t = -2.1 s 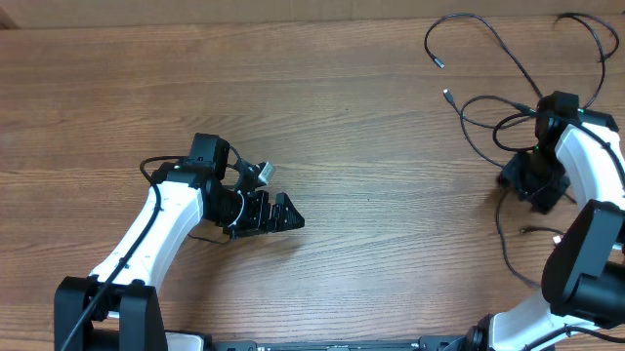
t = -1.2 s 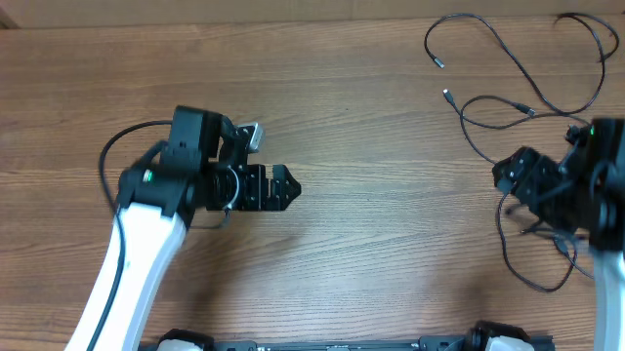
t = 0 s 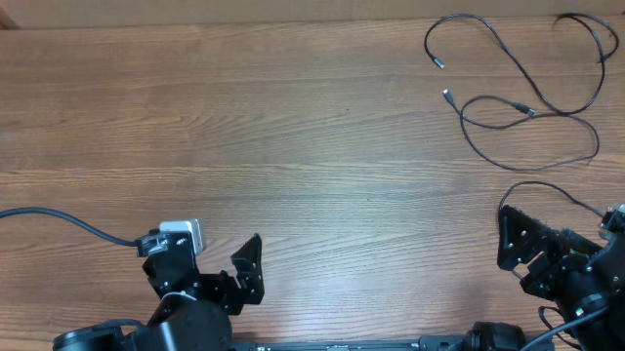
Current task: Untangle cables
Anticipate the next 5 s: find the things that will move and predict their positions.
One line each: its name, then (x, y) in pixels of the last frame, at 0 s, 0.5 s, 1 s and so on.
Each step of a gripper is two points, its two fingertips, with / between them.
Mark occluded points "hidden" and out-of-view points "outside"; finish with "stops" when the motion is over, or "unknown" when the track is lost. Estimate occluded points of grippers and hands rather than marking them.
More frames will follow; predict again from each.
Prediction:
robot's left gripper: (198, 240)/(257, 238) (230, 212)/(292, 241) (253, 223)/(309, 264) (307, 245)/(345, 312) (295, 246)/(332, 310) (289, 250)/(324, 313) stops
robot's right gripper: (505, 210)/(559, 230) (506, 206)/(561, 225) (506, 206)/(561, 225) (506, 206)/(561, 225) (506, 206)/(561, 225) (506, 206)/(561, 226) (506, 206)/(561, 225) (506, 214)/(561, 235) (487, 181)/(542, 189) (466, 188)/(521, 184) (459, 192)/(514, 186)

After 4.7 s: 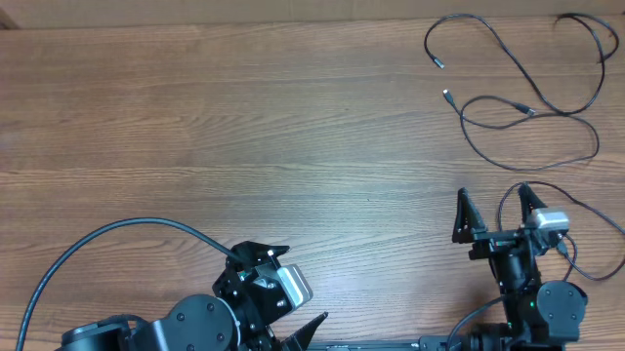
robot's left gripper: (288, 250)/(324, 313) (288, 250)/(324, 313) (288, 250)/(324, 313) (288, 250)/(324, 313) (288, 250)/(324, 313) (288, 250)/(324, 313) (284, 254)/(319, 316) (251, 204)/(303, 244) (192, 173)/(249, 184) (139, 211)/(198, 204) (136, 217)/(194, 210)
robot's right gripper: (463, 191)/(519, 186) (457, 192)/(512, 185) (449, 198)/(501, 192) (452, 197)/(506, 192) stops

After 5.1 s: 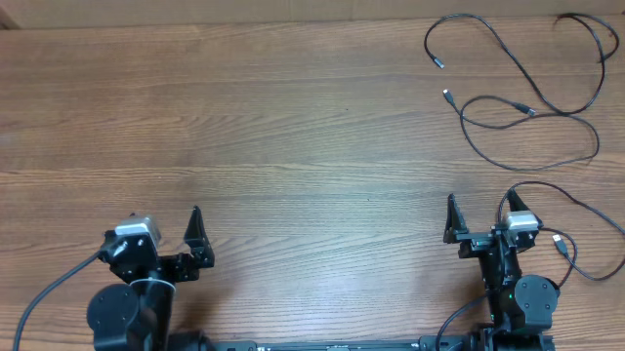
robot's left gripper: (138, 216)/(196, 209) (148, 210)/(205, 207) (147, 202)/(204, 199) (147, 200)/(203, 195) (148, 211)/(201, 202) stops

